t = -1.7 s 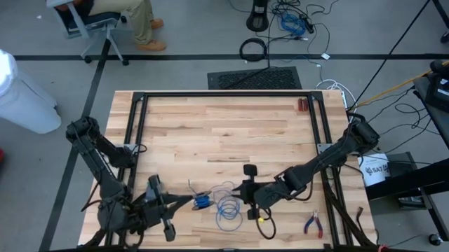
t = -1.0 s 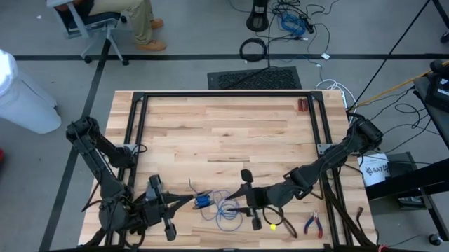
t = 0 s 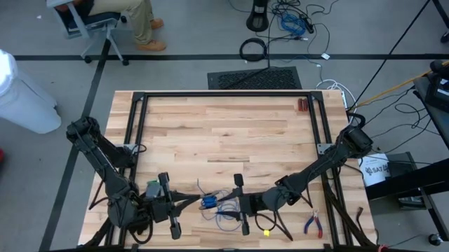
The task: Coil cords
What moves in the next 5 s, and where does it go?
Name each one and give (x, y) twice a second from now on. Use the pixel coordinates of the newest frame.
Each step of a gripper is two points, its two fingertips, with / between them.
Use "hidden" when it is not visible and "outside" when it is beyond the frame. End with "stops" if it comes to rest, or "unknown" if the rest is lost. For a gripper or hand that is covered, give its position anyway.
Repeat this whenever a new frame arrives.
black spool of blue wire: (209, 202) (210, 203) (209, 199) (208, 193) (208, 182) (208, 182) (212, 194) (212, 199) (211, 202) stops
robot's left gripper: (201, 197)/(201, 197) (202, 198)/(202, 199) (201, 194)/(201, 194) (200, 191)/(200, 191) (199, 181)/(199, 181) (199, 181)/(199, 181) (203, 192)/(203, 193) (202, 197)/(202, 197) (200, 199)/(200, 199) stops
robot's right gripper: (215, 211)/(214, 202) (215, 208)/(215, 207) (226, 194)/(226, 194) (229, 205)/(229, 205) (224, 207)/(224, 207) (221, 199)/(221, 199) (228, 193)/(228, 193) (232, 191)/(232, 188) (229, 204)/(229, 197) (223, 203)/(222, 197) (222, 200)/(222, 199)

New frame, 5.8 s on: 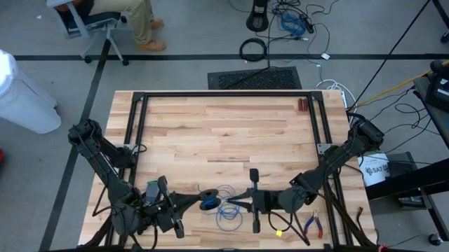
black spool of blue wire: (209, 200) (208, 190) (208, 186) (210, 190) (208, 196) (203, 205) stops
robot's left gripper: (200, 197)/(200, 197) (198, 189)/(198, 189) (202, 182)/(202, 182) (203, 186)/(203, 186) (196, 199)/(196, 199) (192, 205)/(192, 205) stops
robot's right gripper: (227, 201)/(227, 201) (230, 211)/(230, 211) (224, 214)/(224, 214) (218, 206)/(218, 206) (221, 198)/(221, 198) (227, 189)/(227, 189) (240, 191)/(241, 187) (236, 195)/(236, 190) (224, 211)/(224, 206) (218, 213)/(218, 204) (215, 208)/(215, 206)

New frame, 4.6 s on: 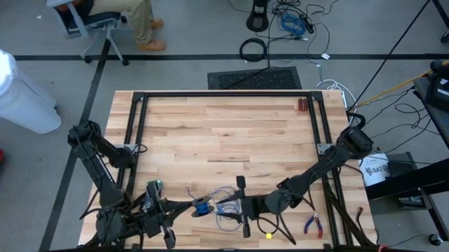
black spool of blue wire: (202, 206) (202, 206) (202, 206) (207, 198) (212, 192) (213, 194) (211, 199) (209, 204) stops
robot's left gripper: (192, 204)/(192, 204) (192, 204)/(192, 204) (192, 204)/(192, 204) (199, 195)/(199, 195) (204, 189)/(204, 189) (203, 190)/(203, 190) (202, 197)/(202, 197) (198, 203)/(198, 204) stops
robot's right gripper: (217, 213)/(216, 204) (215, 208)/(215, 207) (228, 215)/(228, 215) (234, 228)/(234, 228) (221, 224)/(221, 224) (215, 212)/(215, 212) (217, 206)/(217, 206) (222, 200)/(222, 200) (229, 198)/(229, 198) (231, 216)/(229, 207) (218, 218)/(216, 207)

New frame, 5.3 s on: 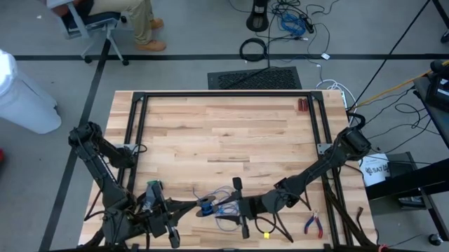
black spool of blue wire: (206, 206) (206, 206) (206, 206) (207, 205) (209, 203) (211, 201) (212, 197) (214, 194) (210, 200) (204, 209) (202, 213)
robot's left gripper: (197, 204)/(197, 204) (197, 204)/(197, 204) (197, 204)/(197, 204) (196, 205)/(196, 205) (198, 204)/(198, 204) (204, 196)/(204, 196) (208, 191)/(208, 191) (206, 189)/(206, 189) (198, 202)/(198, 202) (191, 211)/(191, 211) (191, 211)/(191, 211)
robot's right gripper: (215, 216)/(214, 206) (213, 215)/(213, 211) (215, 215)/(215, 215) (238, 206)/(238, 206) (241, 217)/(241, 217) (227, 221)/(227, 221) (217, 218)/(217, 218) (212, 214)/(212, 214) (214, 208)/(214, 208) (229, 200)/(229, 197) (231, 228)/(229, 222)

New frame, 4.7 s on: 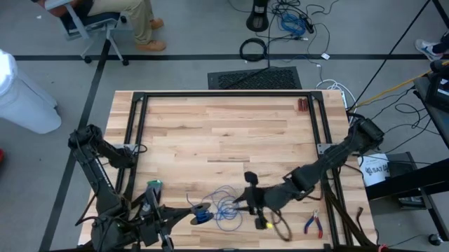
black spool of blue wire: (201, 213) (202, 213) (203, 213) (204, 215) (206, 211) (212, 198) (216, 196) (215, 206) (209, 213) (203, 210) (197, 206)
robot's left gripper: (191, 211)/(191, 211) (192, 210)/(192, 210) (193, 210)/(193, 210) (194, 211)/(194, 211) (197, 212)/(197, 212) (204, 195)/(204, 195) (209, 190)/(209, 190) (204, 207)/(204, 207) (196, 214)/(196, 214) (183, 219)/(183, 219) (180, 211)/(180, 211)
robot's right gripper: (234, 209)/(233, 204) (228, 223)/(226, 214) (224, 219)/(223, 210) (227, 218)/(226, 218) (233, 225)/(233, 225) (233, 232)/(233, 232) (217, 222)/(217, 222) (216, 214)/(216, 214) (220, 206)/(220, 206) (233, 199)/(233, 199) (239, 204)/(239, 204)

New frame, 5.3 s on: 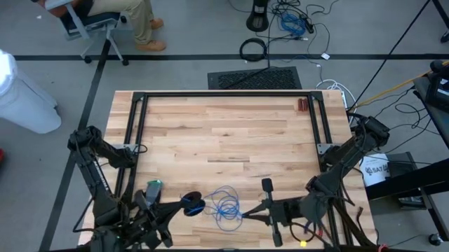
black spool of blue wire: (193, 204) (201, 191) (201, 190) (200, 202) (197, 217) (193, 225) (190, 216) (196, 200) (204, 190) (201, 195) (197, 200)
robot's left gripper: (184, 202)/(184, 202) (193, 189)/(193, 189) (192, 191)/(192, 191) (191, 199)/(191, 199) (188, 217)/(188, 217) (182, 225)/(182, 225) (179, 211)/(179, 211) (190, 195)/(190, 195) (196, 191)/(197, 191) (192, 202)/(193, 202) (186, 210)/(186, 210)
robot's right gripper: (242, 215)/(242, 215) (237, 220)/(237, 220) (229, 213)/(229, 213) (231, 213)/(231, 213) (237, 201)/(237, 201) (244, 189)/(244, 189) (255, 218)/(255, 218) (255, 222)/(255, 222) (239, 219)/(239, 219) (241, 201)/(241, 201) (257, 191)/(257, 189)

